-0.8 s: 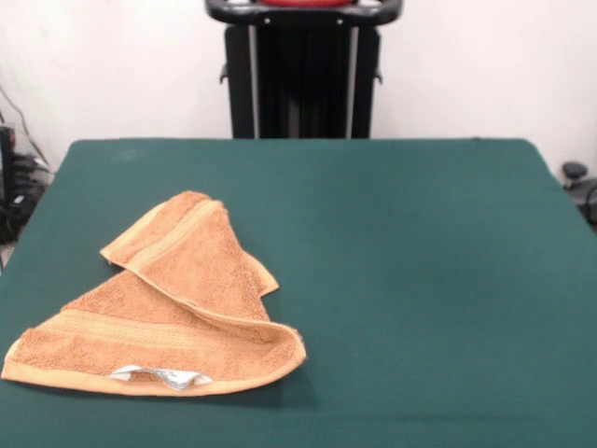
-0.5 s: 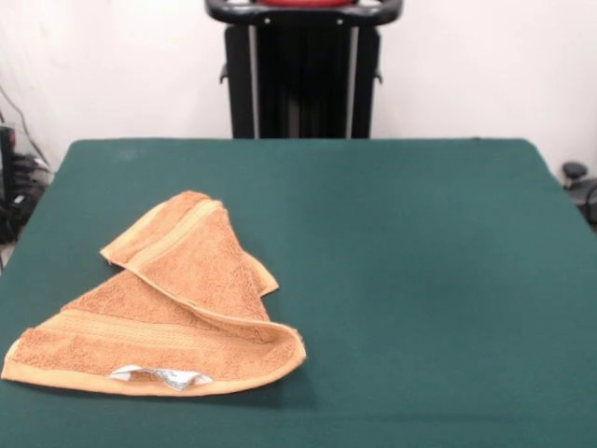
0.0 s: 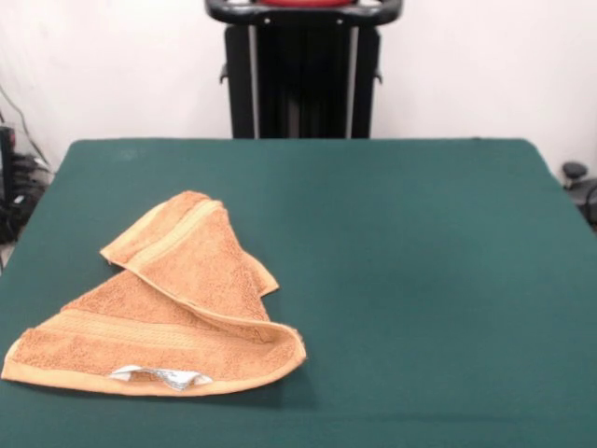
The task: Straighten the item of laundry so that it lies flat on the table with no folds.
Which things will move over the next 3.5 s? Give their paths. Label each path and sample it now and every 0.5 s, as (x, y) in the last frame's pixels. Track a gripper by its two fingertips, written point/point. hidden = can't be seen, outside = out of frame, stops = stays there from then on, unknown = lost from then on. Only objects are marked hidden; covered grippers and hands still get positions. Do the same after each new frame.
gripper: outside outside (176, 26)/(136, 30) (210, 39)/(170, 45) (226, 53)/(187, 60) (227, 65)/(190, 71) (235, 93)/(201, 102) (255, 123)/(222, 135)

